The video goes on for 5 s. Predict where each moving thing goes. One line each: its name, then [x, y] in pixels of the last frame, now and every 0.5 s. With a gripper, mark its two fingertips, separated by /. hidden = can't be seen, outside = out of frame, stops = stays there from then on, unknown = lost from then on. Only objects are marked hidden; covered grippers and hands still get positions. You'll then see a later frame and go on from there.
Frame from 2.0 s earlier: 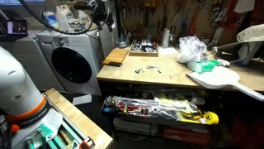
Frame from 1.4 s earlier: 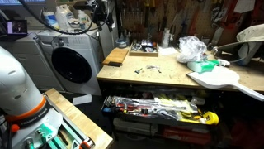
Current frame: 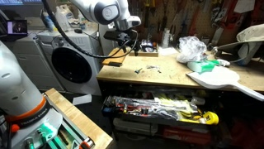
gripper: [136, 55]/[126, 52] [138, 57]/[127, 54] [139, 61]/[128, 58] [141, 67]/[131, 63] [142, 70]/[134, 66] [141, 71]/[137, 69] [141, 71]/[137, 69] stops

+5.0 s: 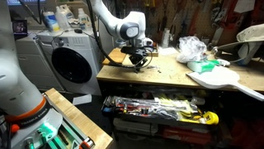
small black and teal tool: [138, 70] [137, 63] [136, 56] [135, 49] hidden hidden hidden hidden hidden hidden hidden
gripper: [139, 70]/[138, 70] [139, 64]/[138, 63] [135, 50]/[134, 49] [136, 49]/[136, 48] [136, 49]/[136, 49] [137, 50]/[137, 49] [138, 51]/[138, 49] [138, 49]/[137, 43] [139, 46]/[135, 40] [140, 49]/[132, 43] [137, 47]/[125, 42]

